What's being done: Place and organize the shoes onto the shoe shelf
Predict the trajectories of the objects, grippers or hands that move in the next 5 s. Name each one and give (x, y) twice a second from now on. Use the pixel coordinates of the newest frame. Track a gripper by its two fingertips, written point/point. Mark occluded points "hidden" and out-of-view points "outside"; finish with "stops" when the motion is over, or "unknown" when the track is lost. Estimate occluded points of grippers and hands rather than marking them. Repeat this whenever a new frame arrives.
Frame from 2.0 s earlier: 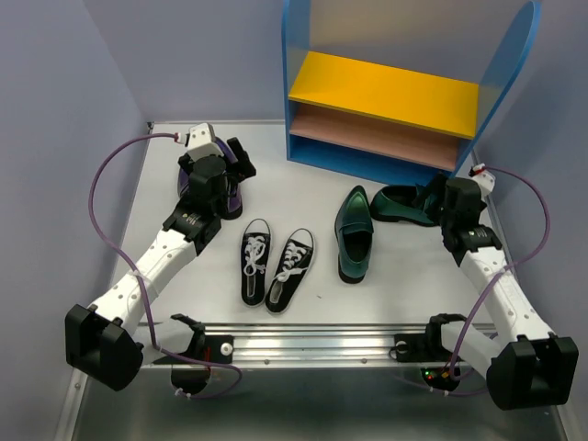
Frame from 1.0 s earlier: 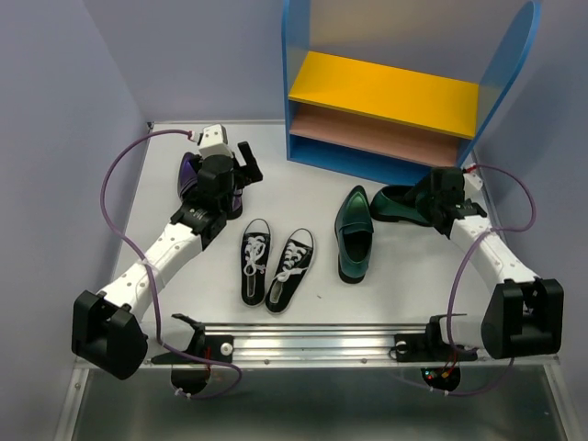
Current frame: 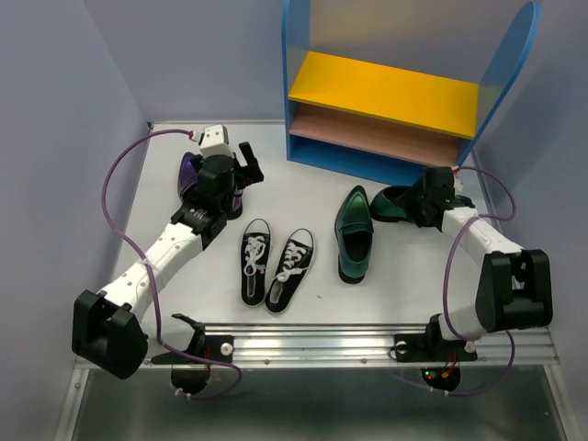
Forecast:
green loafer: (418, 205) (420, 206) (413, 231) (411, 232) (411, 231) (411, 229) (413, 211) (417, 187) (417, 158) (426, 107) (433, 94)
robot's right gripper: (396, 204)/(407, 216) (402, 219)/(402, 219) (414, 238)/(415, 239) (404, 236)/(434, 250) (411, 242)/(432, 253) (418, 253)/(419, 254) (423, 238)/(423, 238) (429, 222)/(429, 222) (429, 191)/(429, 191) (441, 141)/(441, 141) (446, 124)/(446, 124)

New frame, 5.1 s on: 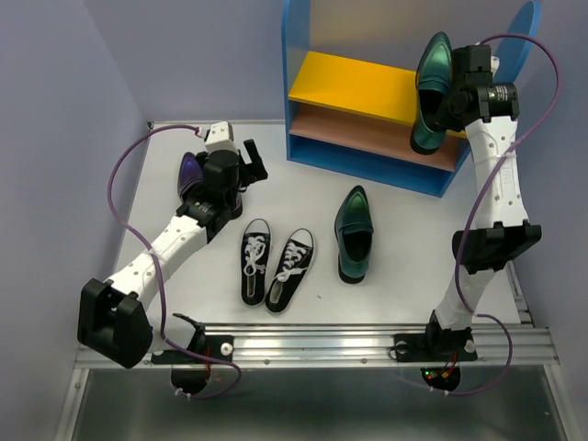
green loafer: (434, 93) (446, 82) (442, 84) (444, 85) (441, 95) stops
robot's left gripper: (229, 166)/(260, 159) (229, 166)/(260, 159) (229, 166)/(260, 159) (229, 166)/(260, 159) (229, 166)/(260, 159) (229, 166)/(260, 159) (236, 168)/(266, 162) (242, 165)/(273, 160) (244, 167)/(274, 162) stops
robot's right gripper: (448, 124)/(449, 124) (460, 116)/(460, 116) (458, 116)/(459, 116) (459, 115)/(460, 116) (451, 89)/(474, 101) (458, 73)/(487, 89) (447, 105)/(478, 118) (416, 186)/(442, 195) (385, 223)/(412, 229) (367, 232)/(392, 236) (362, 250)/(378, 253)

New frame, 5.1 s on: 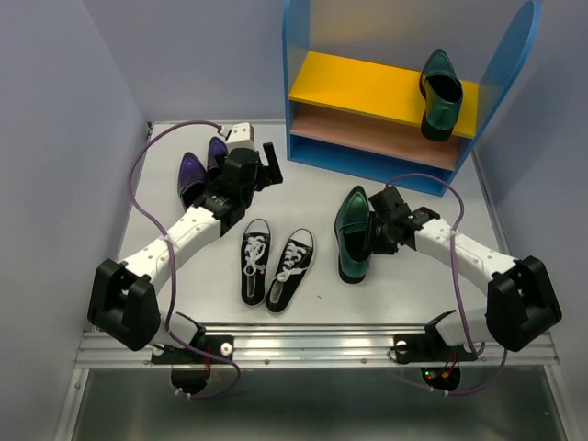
green loafer: (354, 234) (354, 234) (353, 203) (352, 145) (358, 104) (377, 75) (409, 61) (409, 62) (407, 66) (405, 74) (402, 84)
robot's right gripper: (364, 250)/(373, 252) (365, 252)/(366, 252) (369, 216)/(369, 216) (373, 169)/(373, 169) (372, 120)/(373, 120) (396, 104)/(397, 104) (419, 91)/(420, 91) (420, 93)/(421, 93) (419, 94)/(419, 95) (411, 78)/(430, 87) (408, 73)/(428, 83)

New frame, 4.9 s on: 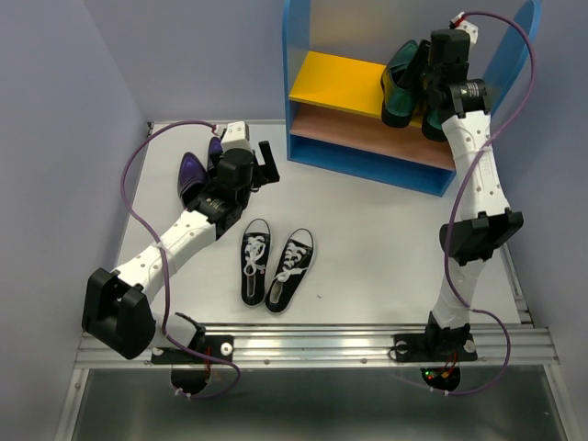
black sneaker with white laces: (290, 270) (290, 270) (290, 270) (290, 270) (290, 271) (290, 271) (323, 250) (359, 228) (351, 235) stops
robot's left gripper: (241, 167)/(272, 162) (239, 168)/(270, 163) (222, 169)/(254, 161) (196, 167)/(226, 153) (199, 168)/(230, 154) (202, 167)/(233, 154) (205, 166)/(236, 154) (209, 167)/(239, 155) stops
robot's right gripper: (408, 75)/(428, 85) (413, 56)/(439, 67) (339, 135)/(366, 133) (300, 248)/(329, 241) (279, 272)/(305, 270) (287, 268)/(289, 268) (327, 242)/(328, 242) (360, 225)/(361, 225) (345, 228)/(354, 225) (335, 233)/(361, 229) (341, 248)/(363, 246)

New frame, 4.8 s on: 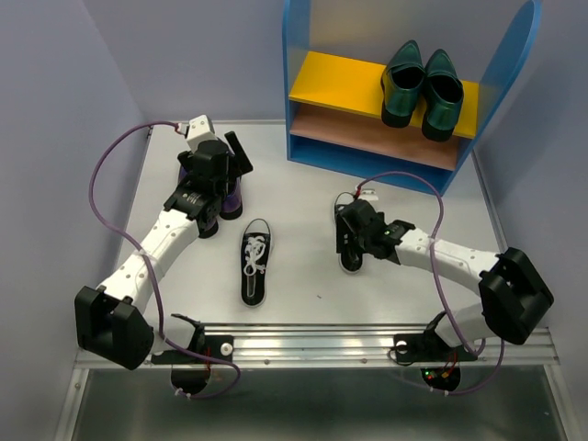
black sneaker with white laces: (349, 232) (349, 232) (377, 223) (396, 193) (413, 170) (422, 156) (426, 145) (427, 141) stops
robot's right gripper: (340, 244)/(365, 242) (349, 246)/(349, 246) (366, 226)/(366, 226) (386, 195)/(386, 195) (407, 174)/(407, 174) (412, 162)/(412, 162) (419, 149)/(419, 149) (421, 143)/(421, 143) (420, 142)/(427, 141) (422, 135)/(436, 134) (411, 142)/(429, 141)

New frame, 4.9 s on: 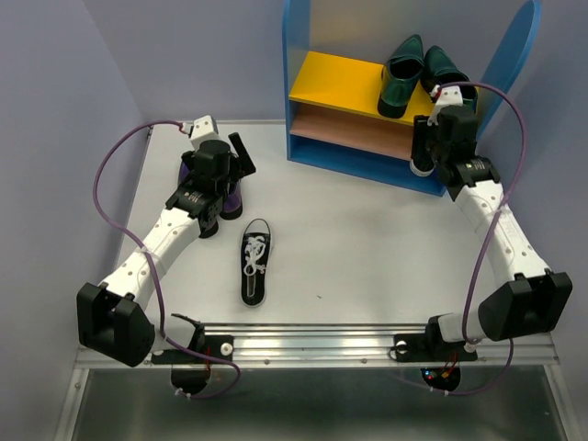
black sneaker with white laces: (255, 262) (255, 262) (255, 262) (254, 262) (261, 260) (325, 213) (374, 176) (387, 156) (387, 144) (394, 141) (395, 142)
robot's left gripper: (216, 168)/(246, 157) (215, 168)/(246, 158) (199, 169)/(230, 155) (176, 171)/(206, 153) (175, 170)/(205, 152) (179, 168)/(209, 151) stops
robot's right gripper: (415, 141)/(434, 140) (348, 170)/(364, 166) (272, 264)/(297, 255) (240, 268)/(264, 261) (258, 264)/(258, 264) (326, 202)/(328, 202) (380, 182)/(381, 182) (389, 157)/(391, 157) (389, 145)/(391, 145) (397, 140)/(399, 140) (391, 140)/(407, 140)

